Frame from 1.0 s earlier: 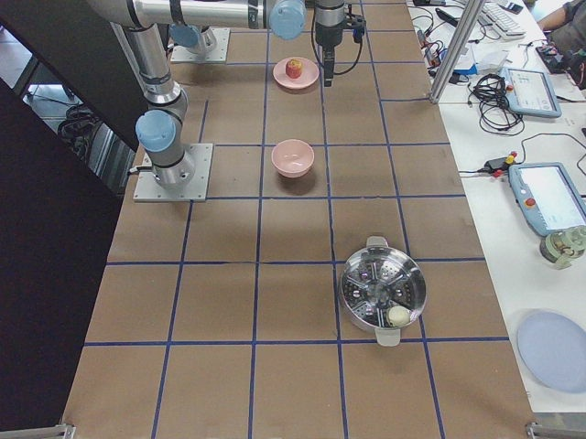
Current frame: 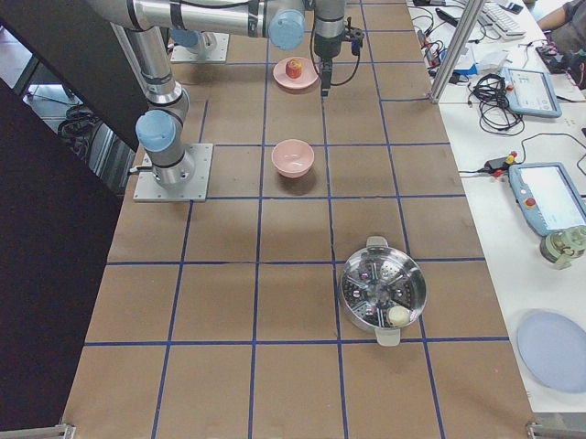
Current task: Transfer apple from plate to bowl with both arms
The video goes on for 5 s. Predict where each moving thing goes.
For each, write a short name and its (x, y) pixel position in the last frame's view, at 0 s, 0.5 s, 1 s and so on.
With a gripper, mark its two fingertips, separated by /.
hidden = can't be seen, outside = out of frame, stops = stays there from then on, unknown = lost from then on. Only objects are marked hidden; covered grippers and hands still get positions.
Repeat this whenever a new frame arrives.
pink bowl: (293, 158) (293, 158) (293, 158) (293, 158) (294, 153) (298, 138) (302, 123) (302, 117) stops
left gripper: outside outside outside outside (300, 36)/(300, 31) (297, 49)/(297, 44) (295, 62)/(295, 57) (296, 64)/(296, 58) (298, 63)/(298, 58) (300, 72)/(300, 66) (303, 80)/(303, 74)
right gripper: (325, 96)/(325, 91) (315, 134)/(316, 129) (307, 152)/(307, 146) (299, 169)/(299, 163) (295, 175)/(295, 169) (299, 158)/(299, 153) (303, 142)/(303, 138) (302, 133)/(302, 130) (301, 126)/(301, 122) (314, 112)/(314, 108) (327, 98)/(326, 94)

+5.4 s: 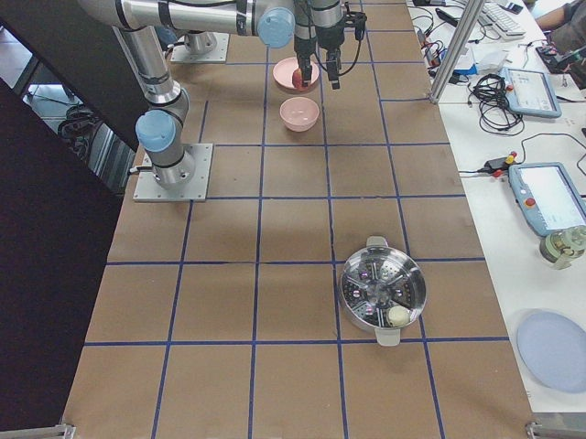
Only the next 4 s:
red-yellow apple: (300, 79) (299, 99) (299, 110) (300, 114) stops
left gripper: (305, 86)/(305, 80) (303, 106)/(303, 100) outside outside outside outside outside outside outside
right gripper: (336, 89)/(335, 84) (336, 95)/(336, 90) (333, 100)/(333, 96) (327, 106)/(327, 101) (322, 111)/(322, 106) (322, 110)/(322, 105) (322, 105)/(322, 100) (322, 94)/(322, 89) (322, 87)/(322, 82)

